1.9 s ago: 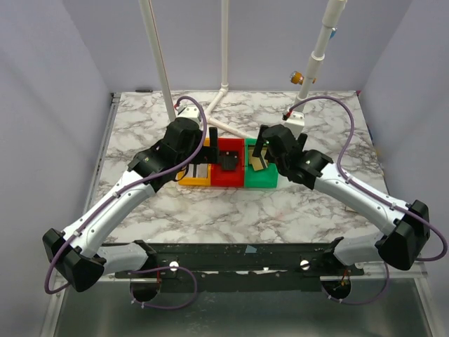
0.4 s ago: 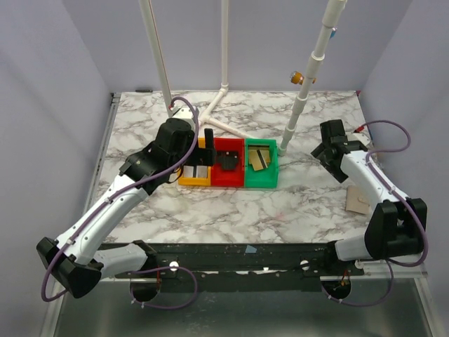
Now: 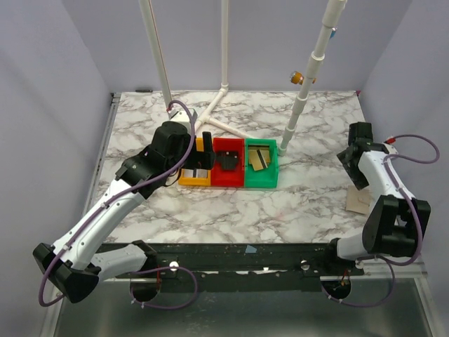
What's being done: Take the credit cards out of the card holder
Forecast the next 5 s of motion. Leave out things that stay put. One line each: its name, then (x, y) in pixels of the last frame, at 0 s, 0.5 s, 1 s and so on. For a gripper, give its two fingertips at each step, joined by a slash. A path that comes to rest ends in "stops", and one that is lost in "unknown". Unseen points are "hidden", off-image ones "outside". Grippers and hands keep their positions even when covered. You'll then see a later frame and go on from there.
tan card holder: (358, 200) (358, 200) (358, 200) (351, 195) (324, 180) (303, 180) (298, 181) (295, 181) (294, 182) stops
robot's left gripper: (189, 153)/(215, 155) (191, 154)/(217, 156) (193, 155)/(218, 157) (194, 155)/(219, 158) (197, 157)/(222, 160) (197, 157)/(222, 160) (197, 157)/(222, 160) (199, 158)/(223, 161) (201, 160)/(225, 162) (203, 166)/(227, 166) (205, 172)/(228, 173)
robot's right gripper: (347, 165)/(359, 185) (369, 179)/(375, 201) (362, 188)/(367, 211) (354, 183)/(362, 204) (320, 168)/(330, 187) (296, 174)/(311, 190) (295, 172)/(315, 184) (287, 169)/(307, 179) (289, 171)/(306, 180) (294, 180)/(305, 187) (295, 185)/(305, 191)

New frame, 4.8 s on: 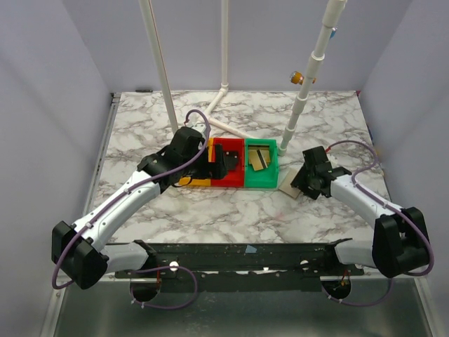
tan card holder: (292, 184) (292, 185) (292, 186) (293, 188) (291, 192) (278, 194) (251, 208) (246, 216) (249, 218) (241, 217) (243, 218)
robot's left gripper: (204, 172)/(227, 172) (205, 173)/(228, 173) (205, 173)/(228, 173) (205, 173)/(228, 173) (205, 174)/(228, 174) (204, 182)/(226, 182) (200, 186)/(223, 185) (211, 195)/(231, 197) (222, 203)/(240, 206) (218, 212)/(232, 212) (219, 214)/(230, 213)
robot's right gripper: (293, 185)/(304, 192) (297, 176)/(306, 181) (294, 181)/(301, 184) (299, 183)/(299, 183) (300, 191)/(300, 191) (280, 196)/(280, 196) (248, 206)/(248, 206) (269, 220)/(269, 220) (259, 201)/(259, 201) (257, 199)/(257, 199) (268, 214)/(273, 216)

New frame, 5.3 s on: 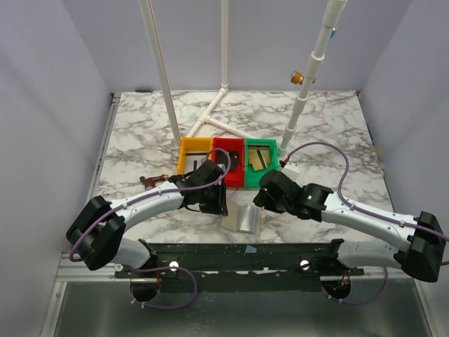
robot's left gripper: (221, 213)/(227, 213) (222, 216)/(222, 216) (223, 215)/(223, 215) (224, 211)/(224, 211) (223, 212)/(223, 212) (222, 212)/(222, 212) (217, 210)/(222, 210) (212, 208)/(217, 207) (213, 207)/(217, 207) (219, 202)/(223, 202) (233, 199)/(237, 199)
robot's right gripper: (255, 200)/(265, 203) (244, 206)/(254, 209) (246, 204)/(255, 207) (245, 205)/(254, 208) (245, 207)/(255, 209) (240, 207)/(250, 209) (231, 204)/(240, 206) (224, 205)/(233, 207) (220, 205)/(229, 207) (222, 199)/(230, 202) (242, 199)/(244, 200)

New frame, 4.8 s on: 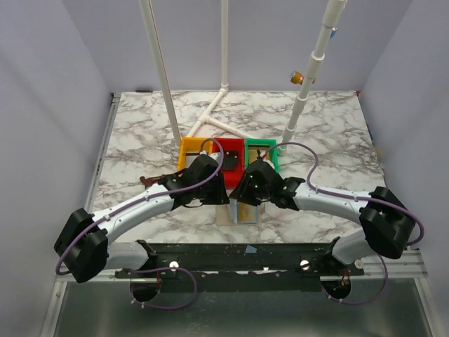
robot's left gripper: (224, 201)/(229, 201) (240, 202)/(245, 202) (235, 212)/(241, 212) (237, 213)/(243, 213) (238, 213)/(243, 213) (238, 213)/(243, 213) (238, 213)/(243, 213) (237, 213)/(240, 213) stops
robot's right gripper: (231, 196)/(238, 199) (247, 203)/(247, 203) (250, 208)/(250, 208) (251, 208)/(251, 208) (253, 208)/(254, 208) (254, 208)/(255, 209) (251, 209)/(252, 209) stops

